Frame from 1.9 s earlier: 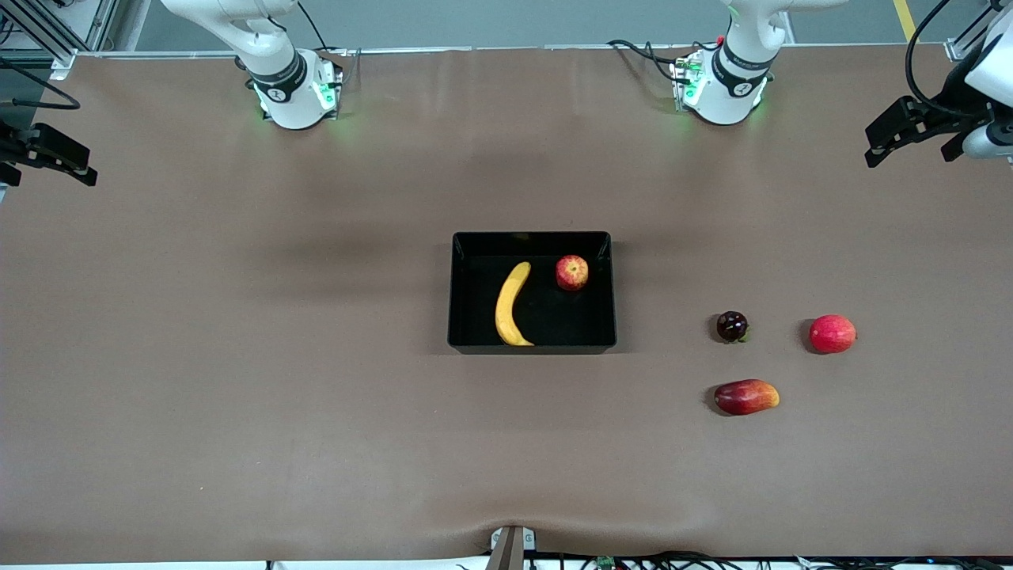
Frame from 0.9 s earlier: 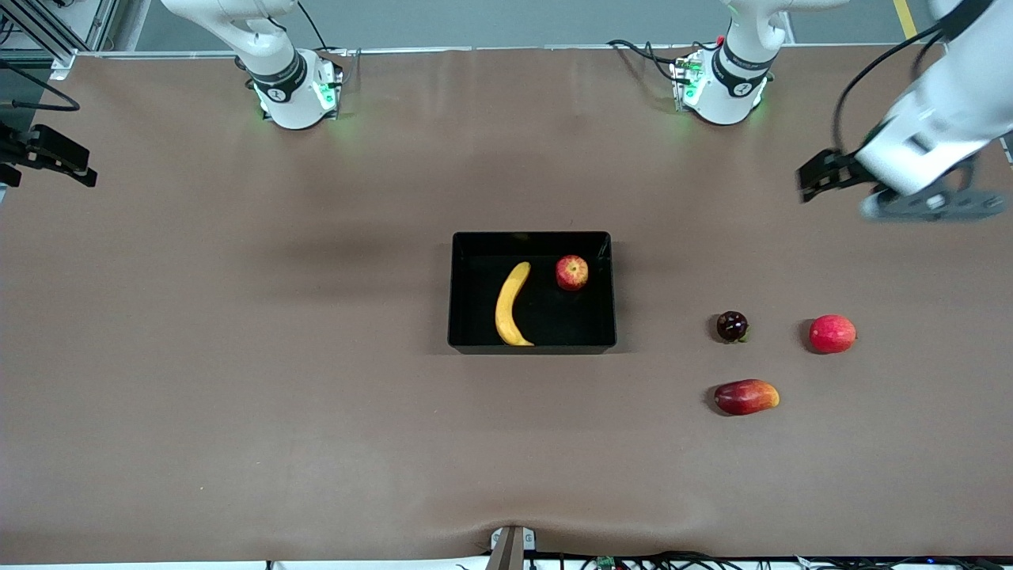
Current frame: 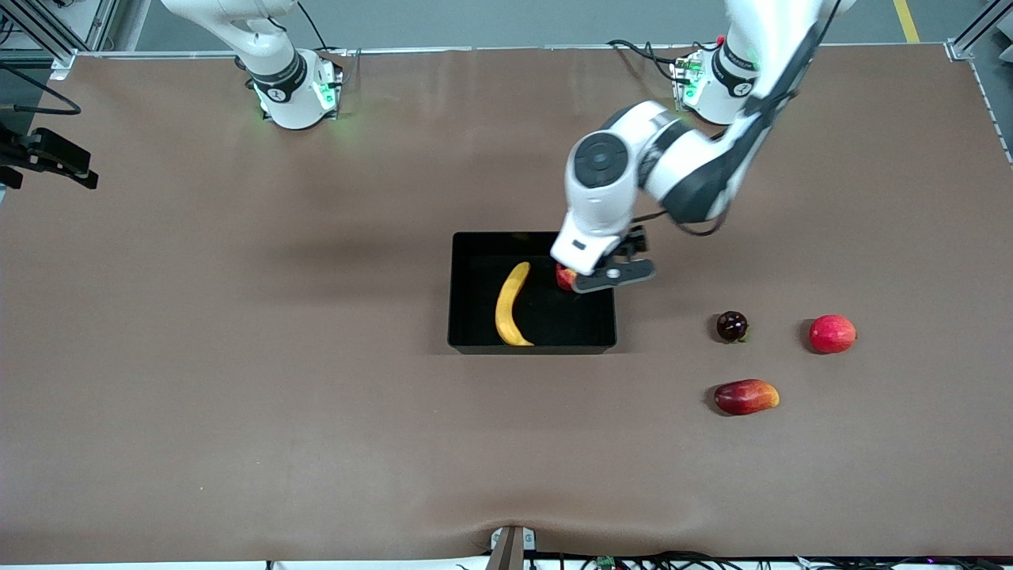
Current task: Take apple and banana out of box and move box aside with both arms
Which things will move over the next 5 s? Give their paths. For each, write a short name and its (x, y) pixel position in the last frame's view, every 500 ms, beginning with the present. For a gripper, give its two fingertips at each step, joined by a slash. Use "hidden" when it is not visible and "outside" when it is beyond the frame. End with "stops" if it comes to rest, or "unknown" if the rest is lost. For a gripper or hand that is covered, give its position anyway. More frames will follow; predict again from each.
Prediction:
red-yellow apple: (571, 272) (571, 272) (571, 272) (579, 284) (666, 291) hidden (805, 344) (792, 348) (780, 346) stops
yellow banana: (510, 304) (510, 304) (510, 304) (510, 304) (510, 304) (510, 304) (510, 304) (510, 304) (510, 304) (507, 300) (427, 328)
black box: (532, 293) (532, 293) (532, 293) (532, 293) (532, 293) (532, 293) (532, 293) (532, 293) (532, 293) (530, 289) (447, 317)
robot's left gripper: (579, 268)/(625, 258) (551, 272)/(591, 258) (552, 273)/(587, 259) (553, 283)/(583, 273) (624, 289)/(662, 281) (738, 315)/(777, 311) (791, 337)/(827, 337) (778, 342)/(812, 342) (763, 339)/(796, 340) (764, 343)/(808, 344) (730, 318)/(784, 319)
robot's right gripper: (23, 183)/(94, 183) (26, 186)/(96, 185) (29, 188)/(99, 188) (31, 190)/(100, 189) (76, 217)/(139, 215) (199, 264)/(250, 256) (364, 286)/(413, 284) (429, 293)/(472, 290) (441, 298)/(467, 296) (450, 295)/(453, 295) (401, 318)/(404, 319)

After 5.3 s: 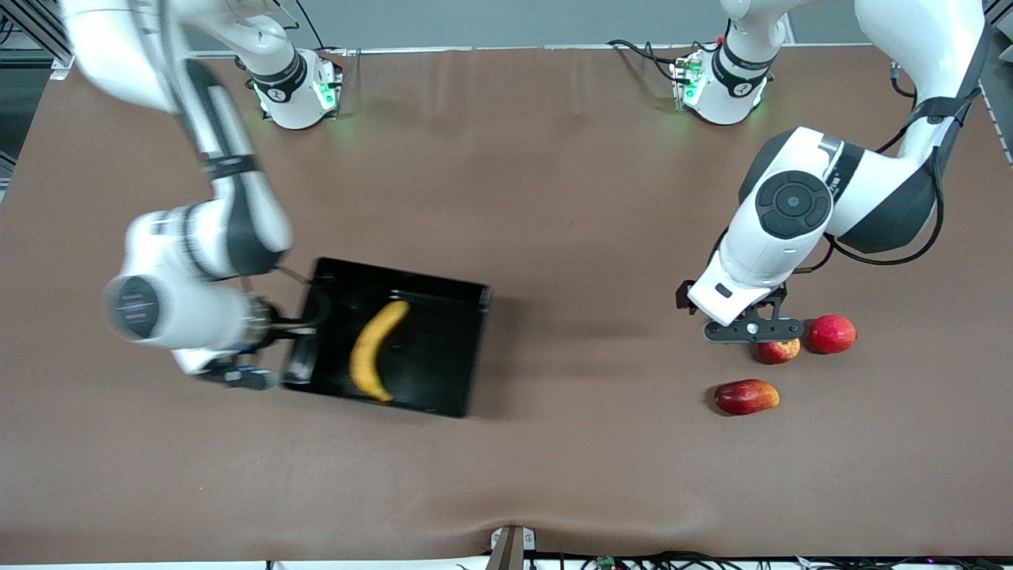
yellow banana: (372, 348) (421, 343) (471, 338) (511, 335) (508, 340) (508, 340) (509, 340) (511, 340) (507, 338) (532, 345) (626, 368)
black box: (389, 337) (440, 332) (490, 327) (531, 324) stops
robot's left gripper: (693, 309)/(747, 308) (671, 308)/(725, 303) (606, 293)/(659, 285) (562, 282)/(610, 272) (529, 291)/(574, 286) (500, 300)/(544, 305) (486, 312)/(527, 319) (493, 318)/(521, 323) (486, 320)/(503, 324) (499, 319)/(518, 322) (595, 338)/(617, 340)
robot's right gripper: (305, 330)/(308, 330) (232, 330)/(235, 331) (341, 324)/(344, 324) (453, 312)/(456, 313) (418, 321)/(445, 328) (335, 334)/(380, 347) (329, 334)/(374, 347) (325, 335)/(369, 347) (325, 335)/(369, 347) (346, 329)/(391, 338) (399, 327)/(443, 331)

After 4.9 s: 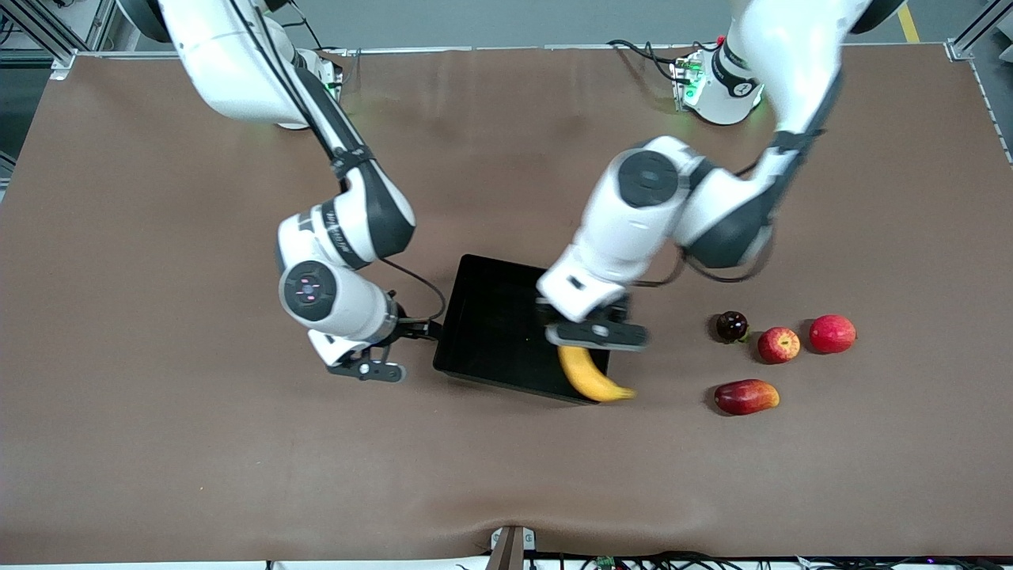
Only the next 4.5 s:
yellow banana: (586, 361) (735, 393) (822, 425) (821, 433) (813, 423) stops
black box: (529, 329) (529, 329) (527, 330) (456, 341) (321, 346) (254, 337) (242, 331) stops
robot's left gripper: (555, 334)/(577, 336) (720, 355)/(742, 361) (824, 386)/(843, 398) (828, 402)/(842, 418) (809, 388)/(827, 407) (823, 383)/(866, 416) (846, 357)/(906, 368) (907, 321)/(981, 325) (916, 289)/(993, 282) (886, 231)/(953, 220)
robot's right gripper: (388, 329)/(432, 334) (421, 312)/(464, 315) (446, 307)/(459, 309) (394, 329)/(397, 330) (229, 345)/(232, 345) (158, 329)/(160, 329) (146, 322)/(157, 321) (113, 387)/(164, 374) (21, 312)/(92, 291) (39, 215)/(102, 197)

